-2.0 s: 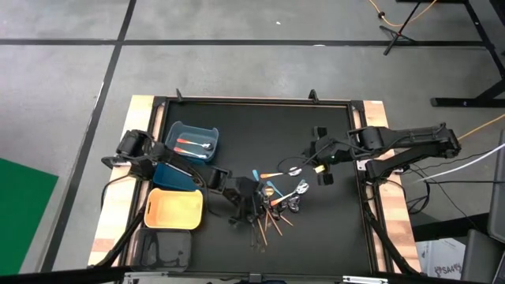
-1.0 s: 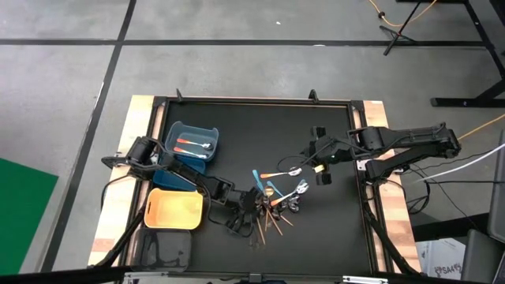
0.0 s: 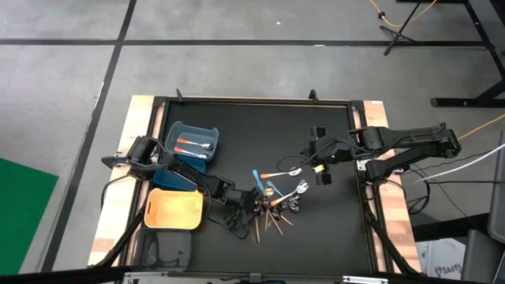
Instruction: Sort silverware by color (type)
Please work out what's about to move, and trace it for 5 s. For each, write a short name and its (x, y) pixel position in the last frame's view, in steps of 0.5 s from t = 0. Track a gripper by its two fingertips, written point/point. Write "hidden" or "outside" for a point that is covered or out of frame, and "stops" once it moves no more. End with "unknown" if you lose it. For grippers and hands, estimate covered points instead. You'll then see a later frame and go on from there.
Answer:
gold spoon: (256, 222) (257, 220) (257, 218) (257, 215) (251, 201) (244, 186) (235, 174) (217, 172) (199, 171) (186, 171) (183, 174)
black spoon: (257, 227) (261, 226) (265, 225) stops
left gripper: (254, 211)/(257, 207) (253, 210)/(256, 207) (251, 210)/(255, 207) (250, 210)/(253, 207) (242, 197)/(245, 194) (234, 184)/(236, 181) (225, 173)/(226, 170) (210, 173)/(210, 169) (195, 172)/(195, 169) (185, 173)/(185, 169) (184, 176)/(183, 171)
right gripper: (301, 153)/(305, 163) (301, 153)/(305, 163) (301, 153)/(305, 163) (301, 153)/(305, 163) (300, 153)/(305, 164) (299, 154)/(304, 164) (298, 154)/(302, 165) (295, 156)/(300, 167) (293, 158)/(297, 169) stops

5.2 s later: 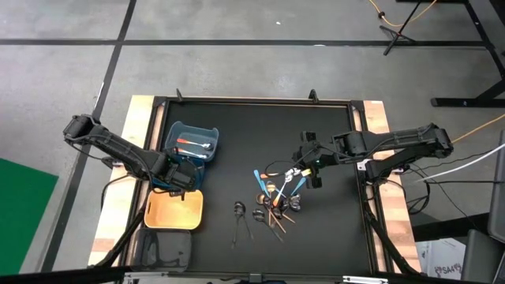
red-handled silver spoon: (282, 189) (282, 189) (282, 189) (282, 189) (282, 189) (282, 189) (282, 189) (282, 189) (281, 187) (280, 184) (276, 178)
left gripper: (184, 177)/(183, 172) (185, 179)/(183, 169) (186, 180)/(184, 168) (191, 179)/(189, 167) (195, 178)/(194, 166) (195, 178)/(194, 166) (195, 178)/(194, 166) (195, 178)/(194, 166) (196, 178)/(195, 165) (200, 179)/(200, 166) (209, 180)/(210, 166)
right gripper: (291, 159)/(296, 170) (291, 159)/(296, 171) (290, 162)/(296, 173) (283, 172)/(293, 181) (276, 184)/(288, 191) (274, 189)/(285, 195) (274, 191)/(284, 196) (277, 192)/(282, 195) (277, 188)/(280, 190) (278, 183)/(280, 186) (274, 176)/(276, 179)

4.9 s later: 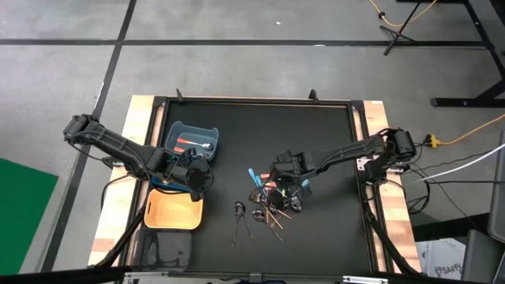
red-handled silver spoon: (279, 181) (270, 173) (263, 169) (257, 165) (256, 164) (256, 164) (256, 164) (255, 164) (255, 163) (235, 151) (203, 138)
left gripper: (204, 180)/(204, 166) (217, 179)/(219, 165) (226, 176)/(227, 162) (234, 174)/(235, 159) (238, 171)/(238, 159) (240, 169)/(240, 159) (241, 167)/(241, 160) (241, 166)/(241, 160) (241, 164)/(241, 161) (225, 152)/(225, 149) (192, 140)/(192, 137)
right gripper: (279, 180)/(280, 183) (268, 171)/(269, 175) (262, 168)/(263, 171) (256, 164)/(257, 167) (255, 163)/(255, 166) (255, 163)/(255, 166) (255, 162)/(255, 166) (254, 161)/(255, 168) (254, 159)/(256, 169) (262, 160)/(265, 171) (273, 162)/(277, 173)

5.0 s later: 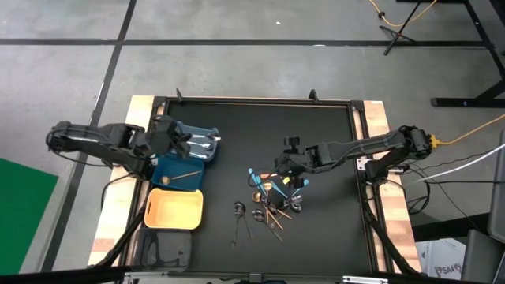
left gripper: (190, 139)/(190, 136) (184, 144)/(184, 141) (183, 147)/(183, 144) (183, 146)/(183, 143) (182, 146)/(182, 142) (183, 148)/(182, 141) (183, 150)/(182, 140) (184, 151)/(183, 140) (194, 152)/(193, 140) (217, 159)/(217, 147) (240, 186)/(244, 174)
right gripper: (274, 162)/(278, 173) (273, 162)/(277, 173) (272, 161)/(276, 172) (271, 161)/(275, 172) (271, 161)/(275, 172) (271, 161)/(275, 172) (271, 161)/(275, 172) (271, 161)/(275, 172) (271, 163)/(275, 174) (273, 162)/(278, 173) (287, 158)/(292, 169)

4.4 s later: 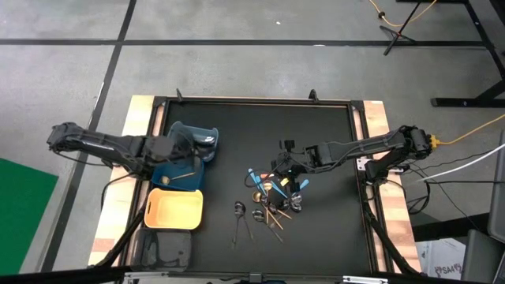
black spoon: (245, 222) (245, 222) (245, 222) (245, 222) (245, 222) (245, 222) (245, 222) (246, 221) (251, 218) (256, 217) (259, 215)
left gripper: (212, 153)/(211, 141) (236, 181)/(238, 169) (259, 208)/(265, 196) (259, 221)/(268, 208) (245, 222)/(255, 209) (242, 222)/(252, 211) (241, 222)/(251, 211) (241, 220)/(250, 212) (246, 217)/(249, 213) (250, 216)/(253, 213) (255, 215)/(257, 212)
right gripper: (271, 163)/(275, 174) (284, 159)/(289, 170) (298, 155)/(302, 166) (305, 152)/(310, 163) stops

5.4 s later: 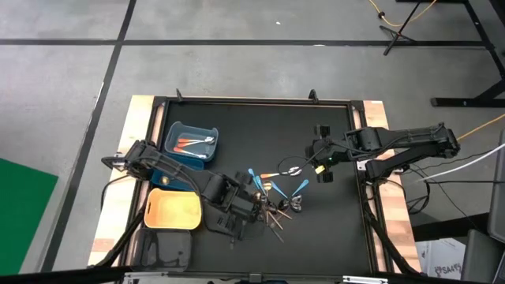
black spoon: (254, 215) (228, 213) (195, 195) (185, 202) (180, 206) (178, 215) stops
left gripper: (253, 217)/(256, 214) (230, 215)/(231, 212) (194, 198)/(193, 194) (183, 205)/(182, 202) (178, 208)/(177, 205) (178, 213)/(174, 204) (178, 214)/(174, 203) (178, 214)/(174, 203) (192, 215)/(193, 202) (223, 204)/(227, 192) (234, 190)/(238, 177)
right gripper: (305, 151)/(310, 163) (305, 151)/(310, 163) (305, 151)/(310, 163) (305, 151)/(310, 163) (305, 151)/(310, 163) (305, 151)/(310, 163) (305, 151)/(310, 163) (305, 151)/(310, 163) (301, 157)/(305, 168) (296, 160)/(300, 171) (286, 166)/(290, 177)

